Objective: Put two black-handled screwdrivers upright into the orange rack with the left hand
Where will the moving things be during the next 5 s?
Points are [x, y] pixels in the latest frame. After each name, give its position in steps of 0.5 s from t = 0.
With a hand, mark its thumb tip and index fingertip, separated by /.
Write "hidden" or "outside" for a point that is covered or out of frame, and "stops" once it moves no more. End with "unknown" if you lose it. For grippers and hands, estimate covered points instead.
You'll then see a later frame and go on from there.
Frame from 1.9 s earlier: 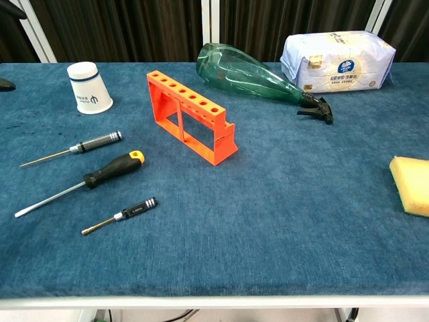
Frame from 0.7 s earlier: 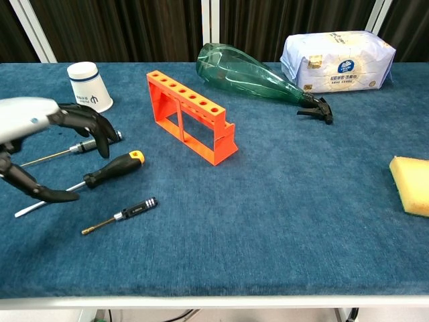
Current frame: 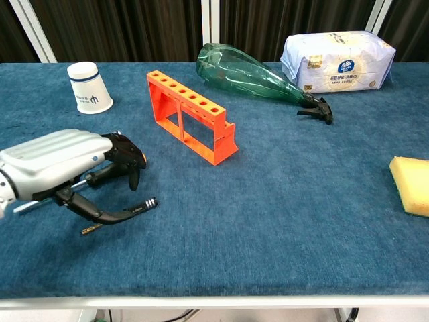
short black-handled socket screwdriver: [123, 215] [123, 215] [123, 215] [123, 215] [123, 213] [122, 205] [117, 154] [107, 57] [126, 6] [168, 21] [180, 31]
large black and yellow screwdriver: [94, 178] [97, 178] [101, 177] stops
left robot hand: [131, 214]/[133, 188] [132, 215]/[133, 193] [137, 215]/[137, 195] [140, 216]/[138, 197] [139, 216]/[135, 201] [136, 210]/[133, 197] [127, 160]/[124, 148] [115, 54]/[110, 48] [131, 0]/[129, 0] [174, 5]/[174, 2] [185, 21]/[183, 15]

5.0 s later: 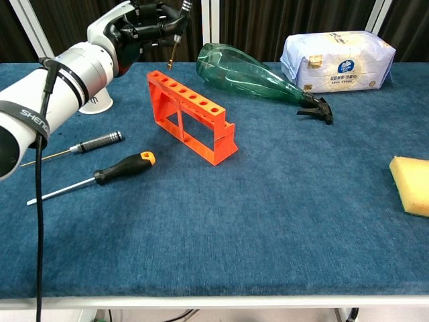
short black-handled socket screwdriver: [180, 31] [175, 34] [178, 42] [174, 45] [170, 48] [172, 62] [174, 71] stops
left robot hand: [185, 21]/[183, 15] [181, 25]/[178, 19] [184, 33]/[181, 27] [179, 37]/[176, 30] [175, 40]/[172, 34] [174, 43]/[176, 37] [172, 41]/[177, 31] [169, 45]/[172, 21] [175, 67]/[177, 42] [184, 66]/[188, 48] [184, 64]/[186, 56]

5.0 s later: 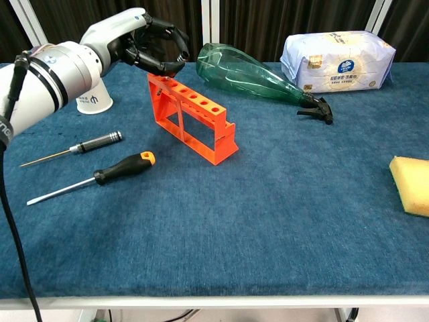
short black-handled socket screwdriver: [174, 71] [173, 71] [171, 71] [170, 71] [167, 72] [165, 74] stops
left robot hand: [184, 64]/[186, 56] [182, 63]/[186, 57] [179, 62]/[182, 55] [176, 58]/[178, 51] [171, 58]/[173, 51] [169, 62]/[171, 54] [169, 65]/[178, 51] [156, 39]/[162, 8] [55, 47]/[66, 15] [76, 121]/[87, 94] [94, 140]/[101, 118]

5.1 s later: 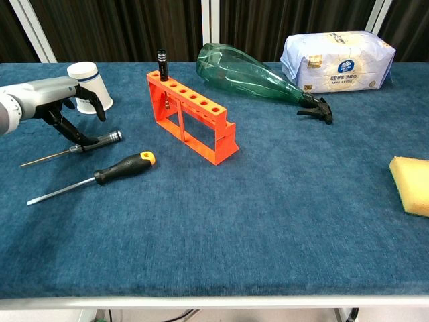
dark-handled screwdriver with thin gold shaft: [81, 146] [81, 146] [78, 143] [74, 125] [73, 103] [92, 74] [120, 46] [150, 22] [177, 18] [172, 23] [171, 42]
left robot hand: [97, 141]/[103, 120] [103, 144]/[109, 130] [103, 144]/[108, 131] [92, 121]/[97, 107] [80, 91]/[82, 73] [88, 57]/[92, 42] [113, 25]/[116, 17] [144, 0]/[147, 0] [174, 0]/[178, 0] [169, 0]/[174, 0] [169, 16]/[174, 8]

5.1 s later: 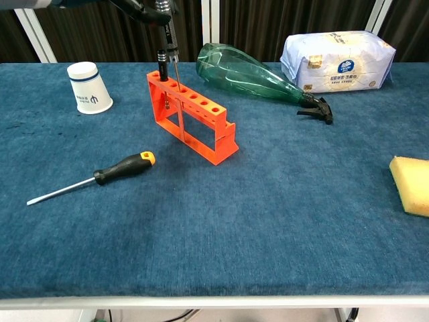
dark-handled screwdriver with thin gold shaft: [172, 46] [172, 61] [176, 70] [177, 73] [177, 76] [178, 78] stops
left robot hand: [169, 19]/[174, 9] [169, 41]/[174, 31] [175, 52]/[178, 41] [179, 57]/[181, 45] [181, 61]/[182, 48] [181, 65]/[183, 55] [182, 69]/[186, 63] [184, 63]/[192, 48] [184, 37]/[193, 19] [164, 13]/[169, 2] [130, 35]/[135, 25]

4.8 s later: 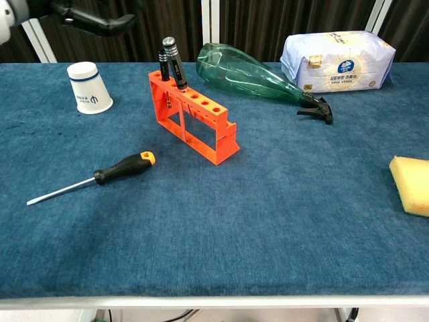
left robot hand: [133, 19]/[142, 5] [125, 60]/[125, 54] [149, 60]/[150, 54] [163, 59]/[161, 52] [173, 58]/[171, 52] [177, 57]/[175, 51] [178, 52]/[178, 47] [173, 38]/[172, 32] [185, 40]/[183, 34] [186, 50]/[187, 40] [186, 50]/[186, 39]

